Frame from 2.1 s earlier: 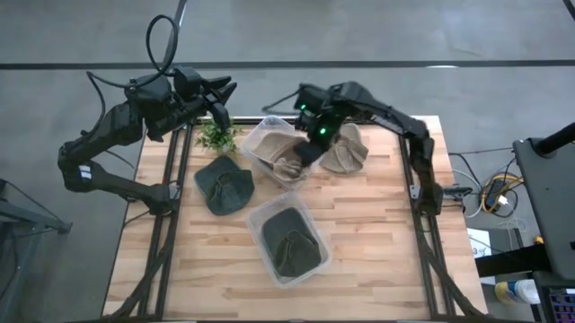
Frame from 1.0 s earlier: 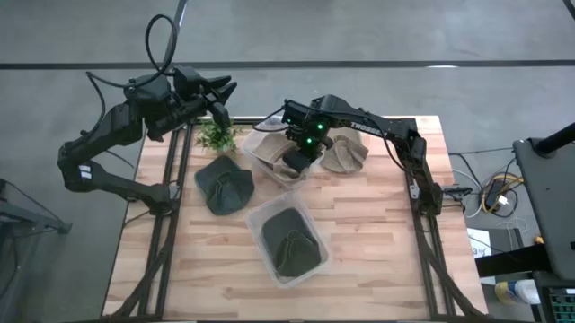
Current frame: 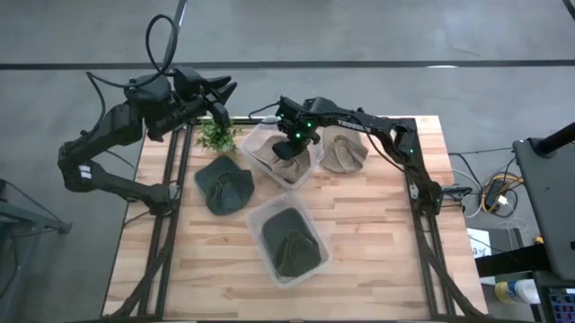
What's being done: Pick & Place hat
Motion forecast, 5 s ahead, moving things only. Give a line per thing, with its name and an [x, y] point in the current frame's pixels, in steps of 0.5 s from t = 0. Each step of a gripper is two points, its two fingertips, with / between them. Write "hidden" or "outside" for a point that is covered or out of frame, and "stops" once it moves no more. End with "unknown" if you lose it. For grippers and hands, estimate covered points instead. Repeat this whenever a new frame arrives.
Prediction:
robot's right gripper: [286, 160]/[286, 160] [280, 158]/[281, 158] [290, 150]/[293, 147] [328, 125]/[334, 121] [363, 127]/[379, 120] [353, 127]/[366, 125] [351, 141]/[362, 139] [351, 129]/[352, 129] [351, 134]/[352, 134] stops

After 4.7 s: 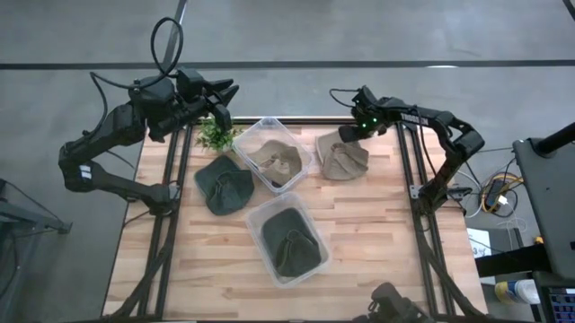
beige cap: [341, 155] [345, 148] [341, 113] [304, 114] [283, 133] [278, 153] [277, 159] stops
robot's left gripper: [233, 82]/[238, 86] [233, 82]/[238, 87] [233, 84]/[239, 88] [238, 89]/[243, 93] [232, 85]/[237, 89] [225, 80]/[230, 84] [226, 80]/[231, 84] [224, 98]/[229, 101] [228, 133]/[233, 134] [207, 175]/[218, 174] [197, 186]/[208, 184]
robot's right gripper: [349, 139]/[352, 139] [353, 129]/[353, 129] [352, 95]/[352, 95] [321, 82]/[321, 82] [280, 108]/[280, 108] [280, 130]/[281, 130] [276, 140]/[279, 138] [271, 126]/[279, 118] [283, 109]/[288, 98] [291, 102]/[296, 89] [293, 104]/[297, 91]

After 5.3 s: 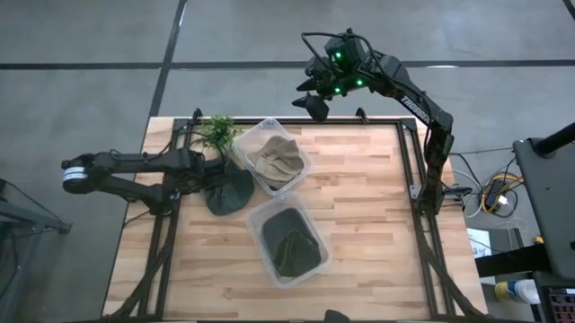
dark green cap: [225, 186] [226, 186] [227, 186] [226, 186] [224, 182] [221, 170] [220, 156] [228, 133] [236, 110] [241, 100] [245, 100]
robot's left gripper: [194, 191]/[205, 189] [195, 191]/[206, 188] [199, 194]/[210, 191] [204, 192]/[211, 190] [209, 194]/[209, 194] [200, 186]/[200, 186] [197, 148]/[197, 148] [214, 108]/[214, 108] [218, 109]/[218, 109] [223, 109]/[223, 109] [222, 109]/[224, 110]
robot's right gripper: [293, 104]/[296, 91] [293, 104]/[296, 91] [293, 104]/[296, 91] [293, 104]/[296, 92] [293, 104]/[296, 92] [293, 103]/[296, 92] [283, 98]/[284, 89] [265, 96]/[267, 88] [266, 87]/[268, 77] [263, 92]/[265, 86] [267, 91]/[267, 91]

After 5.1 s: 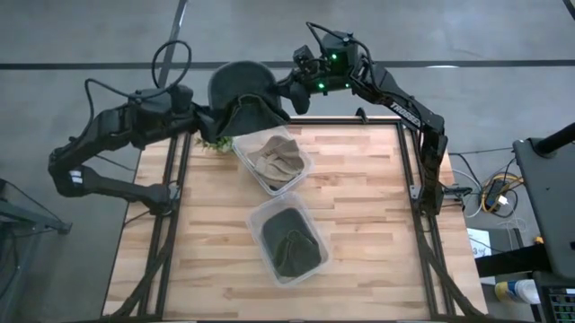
dark green cap: [246, 100] [261, 142] [276, 183] [285, 214] [287, 232] [287, 236] stops
robot's left gripper: [221, 108]/[225, 110] [197, 73]/[207, 79] [189, 66]/[200, 73] [189, 65]/[200, 72] [190, 65]/[200, 72] [190, 65]/[201, 72] [190, 65]/[201, 72] [192, 67]/[203, 74] [222, 98]/[226, 102] [232, 120]/[232, 120] [203, 119]/[203, 119]
robot's right gripper: [268, 91]/[268, 91] [278, 98]/[278, 98] [289, 157]/[289, 157] [294, 191]/[295, 191] [296, 211]/[296, 211] [290, 215]/[292, 214] [283, 213]/[293, 208] [299, 215]/[307, 207] [294, 191]/[294, 191] [272, 170]/[272, 170] [283, 147]/[283, 147]

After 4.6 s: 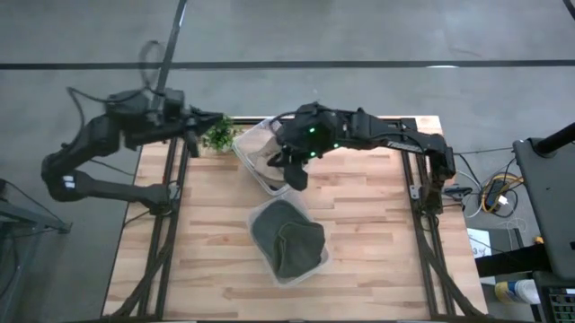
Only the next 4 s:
robot's left gripper: [225, 117]/[225, 117] [203, 123]/[203, 123] [217, 141]/[217, 141] [215, 157]/[215, 157] [223, 167]/[223, 167] [217, 170]/[217, 170] [221, 183]/[221, 183] [226, 186]/[226, 186] [226, 186]/[226, 186]
robot's right gripper: [268, 165]/[268, 165] [288, 147]/[288, 147] [328, 148]/[328, 148] [338, 163]/[338, 163] [349, 173]/[349, 173] [351, 175]/[351, 175] [352, 184]/[352, 184] [352, 189]/[352, 189] [352, 189]/[352, 189]

